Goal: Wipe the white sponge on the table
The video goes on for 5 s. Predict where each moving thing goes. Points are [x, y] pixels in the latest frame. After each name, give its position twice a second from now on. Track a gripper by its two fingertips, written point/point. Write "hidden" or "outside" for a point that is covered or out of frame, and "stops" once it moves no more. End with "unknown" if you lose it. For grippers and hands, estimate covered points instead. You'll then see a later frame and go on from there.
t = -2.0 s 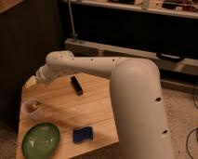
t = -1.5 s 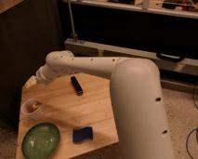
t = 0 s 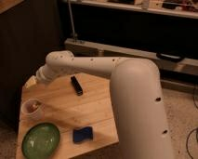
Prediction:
robot's right gripper: [26, 87]/[44, 85] [26, 87]/[44, 85] [27, 88]/[44, 84] [39, 96]/[53, 86] [44, 98]/[57, 86] [47, 105]/[55, 89] [57, 114]/[62, 96] [61, 125]/[66, 105] [68, 131]/[73, 112] [71, 132]/[77, 112] [73, 132]/[78, 113]

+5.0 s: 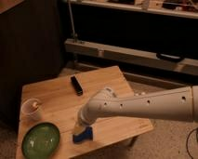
blue sponge: [83, 135] [83, 135] [83, 135] [83, 135] [83, 135] [83, 135] [83, 134] [82, 134] [79, 132] [76, 127] [77, 122]
robot's right gripper: [73, 132]/[78, 113] [80, 135]/[78, 115] [79, 140]/[78, 121] [79, 142]/[77, 123] [80, 143]/[78, 124] [80, 142]/[79, 124] [80, 139]/[79, 126] [79, 138]/[78, 126] [76, 137]/[75, 125] [73, 132]/[72, 121] [75, 125]/[74, 114]

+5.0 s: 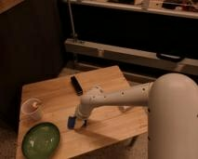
blue sponge: [77, 122] [79, 117] [86, 117] [94, 120] [95, 127] [90, 136] [84, 139] [77, 138] [76, 132] [79, 123] [83, 119]
robot's right gripper: [75, 125]/[74, 114] [76, 120]/[76, 110] [84, 119]/[84, 109] [92, 121]/[92, 111] [93, 130]/[93, 119] [87, 141]/[86, 130] [80, 142]/[80, 135] [72, 139]/[71, 132] [72, 131]/[71, 125] [76, 121]/[75, 115] [80, 115]/[79, 109]

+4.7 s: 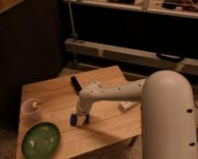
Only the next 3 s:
blue sponge: [80, 119] [85, 119] [90, 119] [95, 121] [95, 132] [91, 142] [84, 144]
robot's right gripper: [77, 118]/[76, 112] [82, 113]/[82, 108] [89, 115]/[89, 109] [92, 118]/[92, 112] [93, 133]/[93, 126] [88, 143]/[88, 136] [74, 144]/[74, 136]

